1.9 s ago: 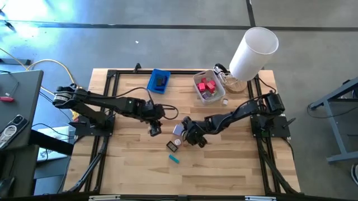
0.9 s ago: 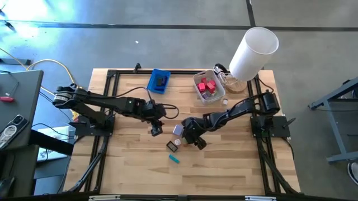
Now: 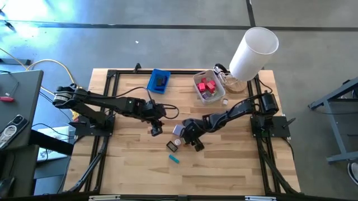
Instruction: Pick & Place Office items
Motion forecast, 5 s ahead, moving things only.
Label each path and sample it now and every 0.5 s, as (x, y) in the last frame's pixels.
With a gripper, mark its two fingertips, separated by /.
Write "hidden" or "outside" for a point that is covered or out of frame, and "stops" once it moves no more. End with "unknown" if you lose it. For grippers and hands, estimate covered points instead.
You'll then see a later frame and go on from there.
robot's left gripper: (162, 116)/(164, 123) (162, 119)/(164, 126) (163, 122)/(165, 129) (161, 122)/(163, 129) (160, 128)/(161, 136) (160, 129)/(161, 136) (160, 130)/(161, 137) (160, 129)/(161, 137) (159, 130)/(160, 137) (159, 132)/(160, 139) (159, 125)/(162, 132)
robot's right gripper: (188, 143)/(186, 137) (190, 140)/(189, 136) (201, 124)/(201, 120) (201, 103)/(203, 99) (208, 90)/(210, 87) (205, 93)/(208, 90) (206, 95)/(209, 92) (204, 96)/(209, 91) (203, 98)/(208, 91) (203, 112)/(206, 103) (203, 122)/(205, 113)

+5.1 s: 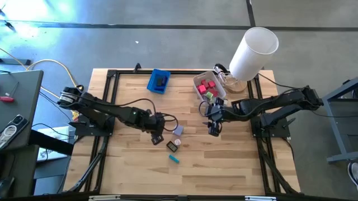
robot's left gripper: (158, 125)/(162, 131) (158, 123)/(163, 132) (167, 125)/(173, 135) (176, 124)/(182, 132) (175, 123)/(182, 132) (176, 123)/(183, 132) (176, 126)/(183, 134) (174, 125)/(178, 132) (174, 123)/(177, 129) (176, 116)/(178, 123) (181, 118)/(182, 125)
robot's right gripper: (203, 123)/(205, 114) (203, 123)/(205, 114) (203, 123)/(205, 114) (203, 123)/(206, 114) (203, 123)/(206, 114) (203, 123)/(205, 114) (203, 123)/(205, 114) (203, 123)/(205, 114) (207, 127)/(209, 118) (198, 138)/(200, 130) (196, 132)/(197, 126)

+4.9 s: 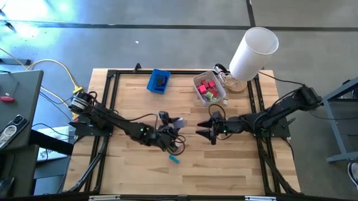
lavender block: (178, 123) (184, 127) (182, 126) (183, 128) (183, 128) (184, 127) (185, 126) (185, 127) (185, 127) (197, 118) (212, 99)
robot's left gripper: (179, 118)/(181, 125) (186, 122)/(187, 129) (185, 122)/(185, 129) (185, 124)/(185, 131) (184, 124)/(185, 130) (185, 124)/(186, 130) (186, 122)/(187, 128) (186, 122)/(187, 129) (186, 122)/(187, 131) stops
robot's right gripper: (196, 132)/(197, 126) (193, 139)/(192, 132) (187, 135)/(188, 129) (189, 141)/(188, 135) (195, 144)/(194, 138) (190, 132)/(191, 125) (184, 131)/(185, 125) (180, 131)/(181, 125) (181, 131)/(181, 128) (192, 120)/(194, 117) (208, 99)/(211, 97)

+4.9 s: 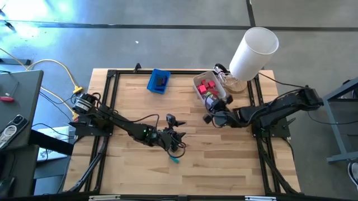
lavender block: (211, 101) (214, 89) hidden hidden hidden hidden hidden hidden (212, 88) stops
robot's right gripper: (205, 103)/(208, 100) (212, 90)/(216, 88) (210, 86)/(213, 84) (209, 87)/(212, 85) (206, 88)/(209, 86) (204, 88)/(211, 83) (204, 95)/(210, 88) (216, 114)/(222, 108) (225, 107)/(233, 104) (225, 104)/(234, 103) (222, 102)/(231, 101)

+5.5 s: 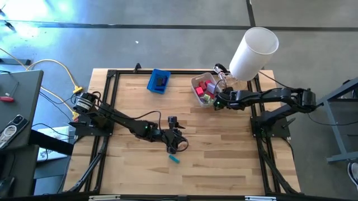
white cube: hidden hidden hidden hidden hidden (220, 100) hidden hidden hidden hidden (206, 92)
robot's left gripper: (185, 128)/(185, 139) (185, 128)/(185, 139) (185, 128)/(185, 139) (185, 128)/(185, 139) (185, 128)/(185, 139) (185, 128)/(185, 139) (184, 128)/(184, 139) (182, 132)/(181, 142) (182, 132)/(181, 143) (174, 133)/(173, 144) (168, 144)/(164, 154)
robot's right gripper: (222, 102)/(230, 100) (219, 102)/(227, 100) (221, 103)/(228, 101) (223, 103)/(226, 102) (228, 107)/(231, 106) (219, 99)/(223, 97) (207, 92)/(210, 90) (204, 94)/(207, 92) (202, 94)/(209, 90) (199, 98)/(205, 93) (196, 115)/(200, 109)

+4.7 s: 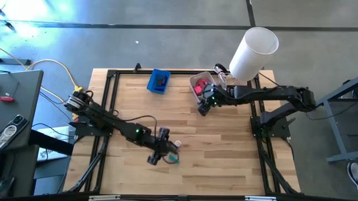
robot's right gripper: (198, 103)/(203, 97) (196, 124)/(199, 116) (194, 133)/(196, 125) (195, 137)/(196, 129) stops

